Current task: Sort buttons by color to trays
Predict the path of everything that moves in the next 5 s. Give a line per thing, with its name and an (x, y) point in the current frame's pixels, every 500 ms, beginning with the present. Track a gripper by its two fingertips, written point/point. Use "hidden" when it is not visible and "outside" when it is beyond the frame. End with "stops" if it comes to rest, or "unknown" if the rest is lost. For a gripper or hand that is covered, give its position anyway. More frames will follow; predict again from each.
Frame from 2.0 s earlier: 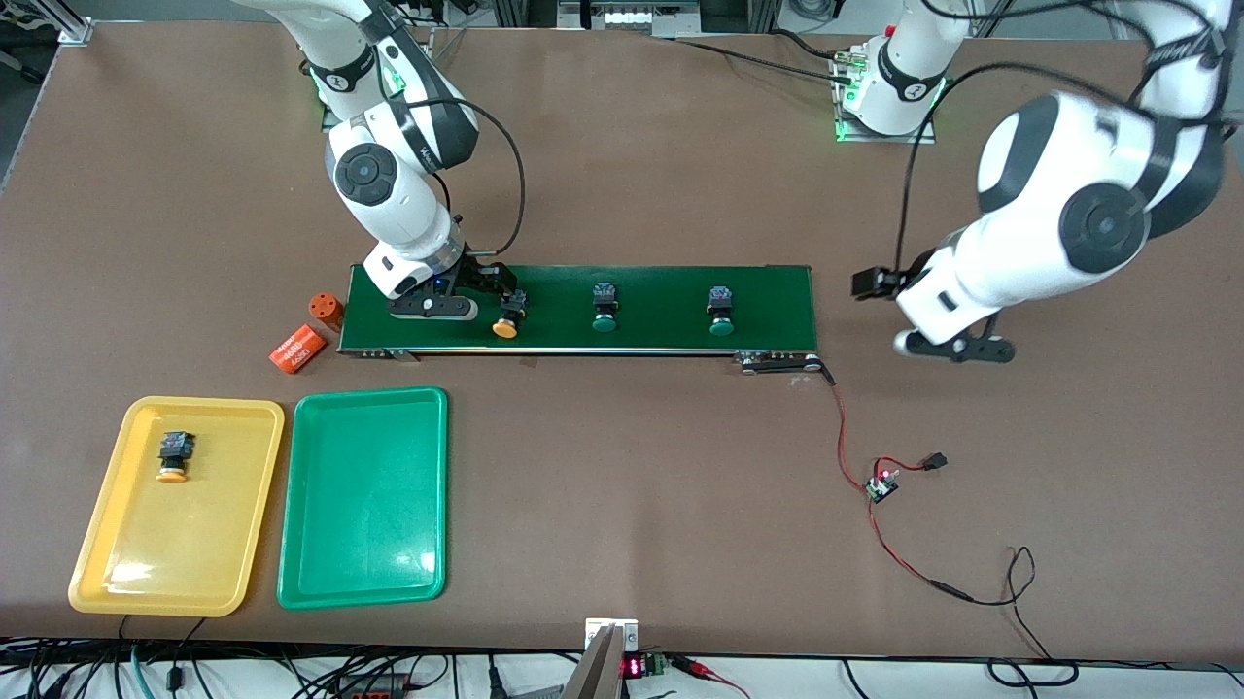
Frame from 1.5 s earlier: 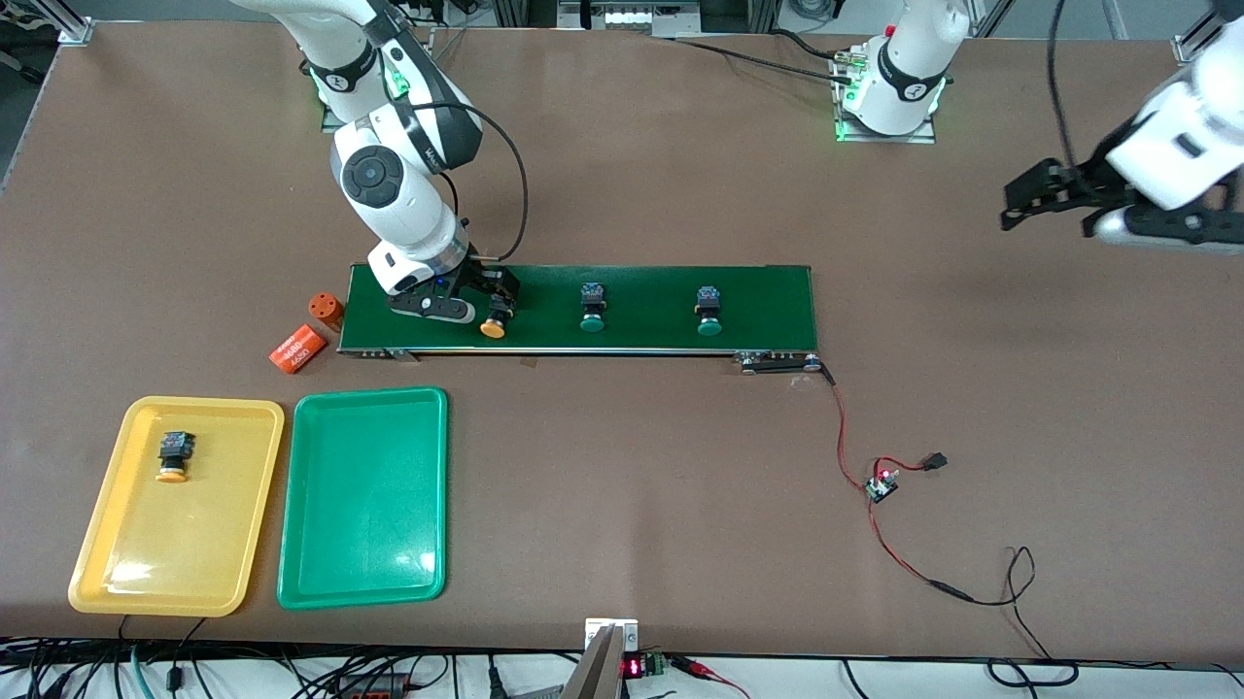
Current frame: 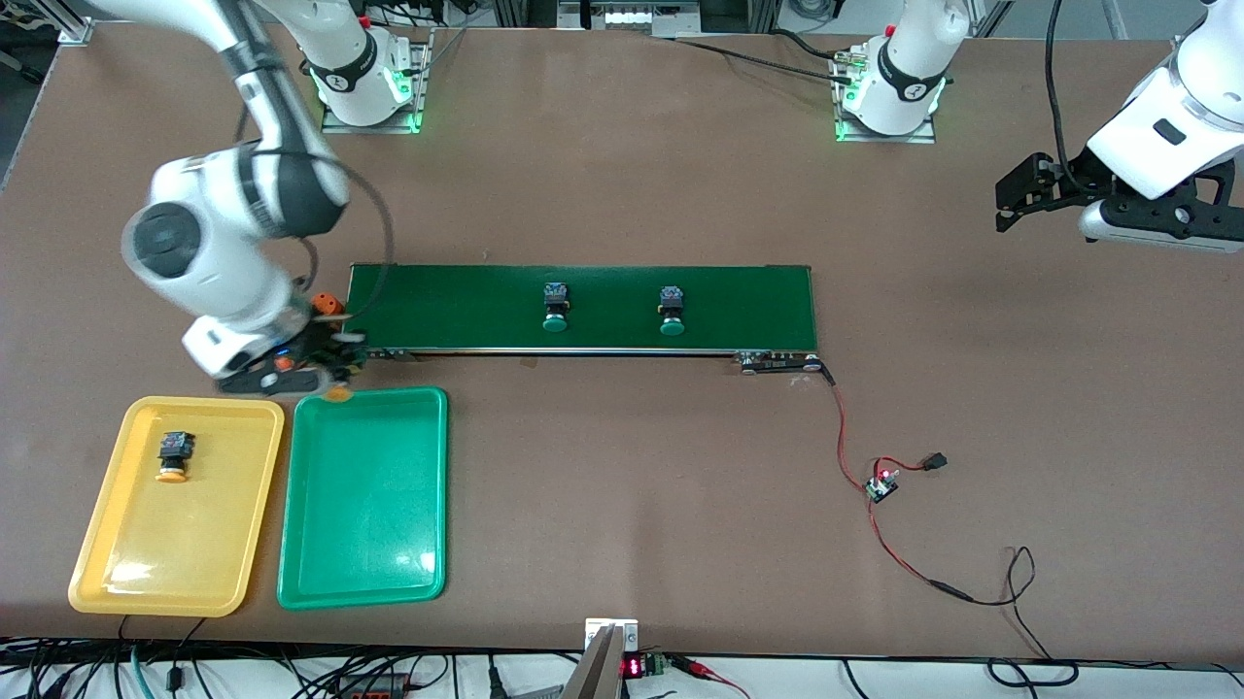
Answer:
yellow push button: (340, 377) (264, 422) (232, 446) stops
green push button: (556, 307) (543, 307) (531, 307) (519, 307) (506, 307) (494, 307) (482, 307) (471, 307) (459, 307) (448, 307) (386, 370)
green push button: (671, 311) (659, 311) (647, 311) (635, 311) (623, 311) (610, 311) (597, 311) (585, 311) (572, 311) (559, 311) (548, 311)
robot's right gripper: (328, 368)/(353, 367) (237, 426)/(261, 423) (216, 442)/(240, 438) (198, 434)/(254, 427) (274, 348)/(332, 345) (392, 307)/(447, 304) (418, 305)/(470, 301) (422, 303)/(474, 301) (427, 303)/(476, 302) (440, 309)/(463, 309) (385, 371)/(410, 369)

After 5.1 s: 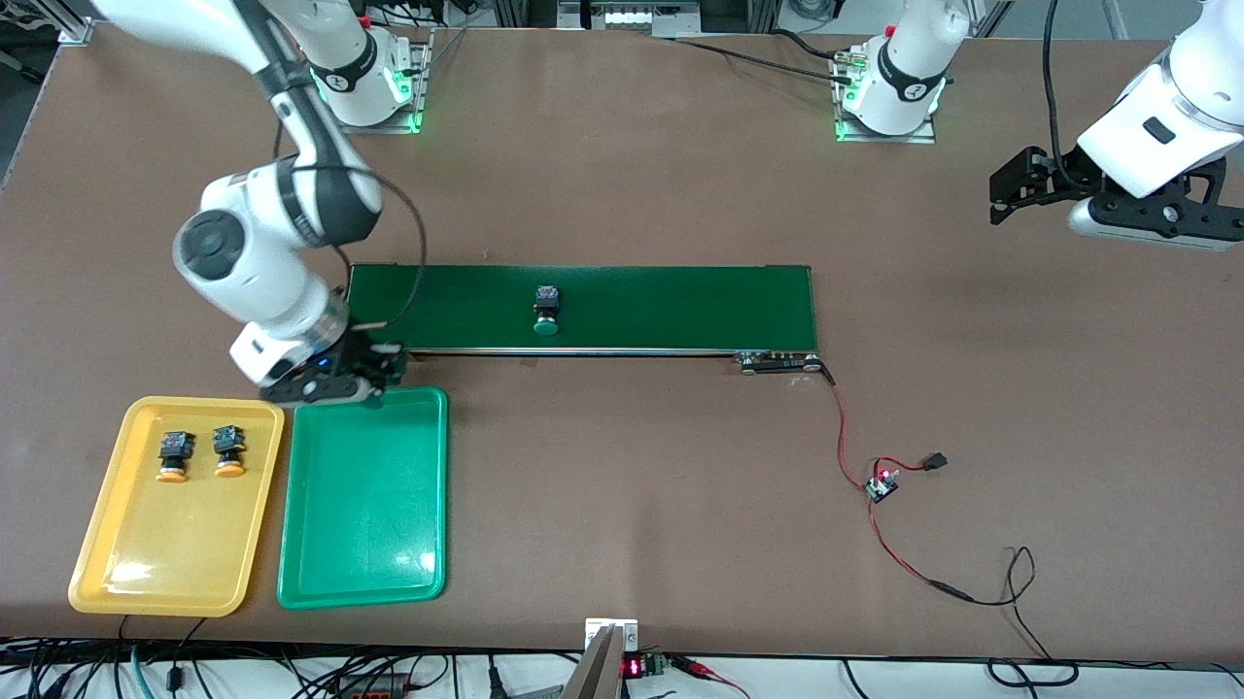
green push button: (377, 379) (328, 438) (319, 447) stops
green push button: (546, 311) (534, 311) (522, 311) (511, 311) (499, 311) (486, 311) (474, 311) (464, 311) (455, 311) (424, 344) (350, 424)
robot's right gripper: (370, 383)/(395, 381) (321, 441)/(345, 439) (306, 446)/(332, 443) (284, 444)/(340, 439) (349, 347)/(403, 350) (406, 292)/(460, 293) (422, 298)/(474, 299) (431, 304)/(482, 305) (444, 316)/(466, 316) (401, 352)/(425, 351) (335, 432)/(359, 430)

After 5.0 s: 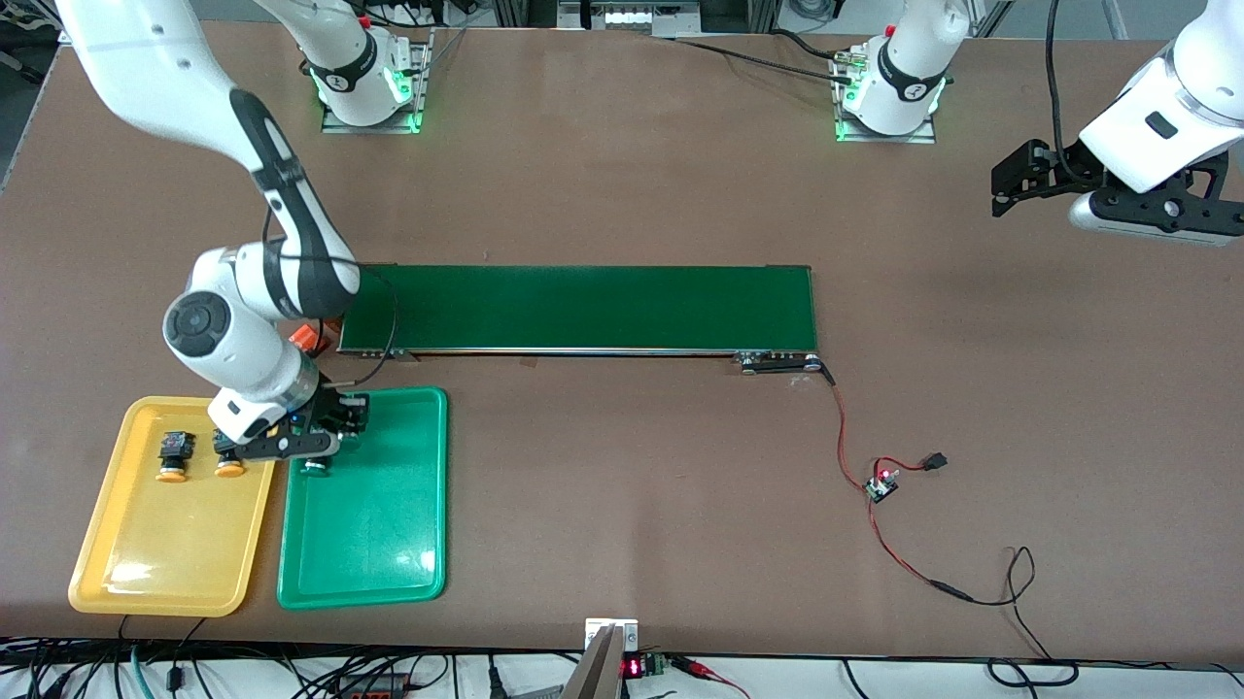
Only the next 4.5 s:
green push button: (350, 423) (350, 445) stops
robot's right gripper: (336, 430)/(359, 428) (330, 455)/(355, 452) (295, 446)/(352, 439) (198, 326)/(268, 325) (115, 194)/(193, 199) (96, 200)/(176, 206) (98, 215)/(177, 221) stops

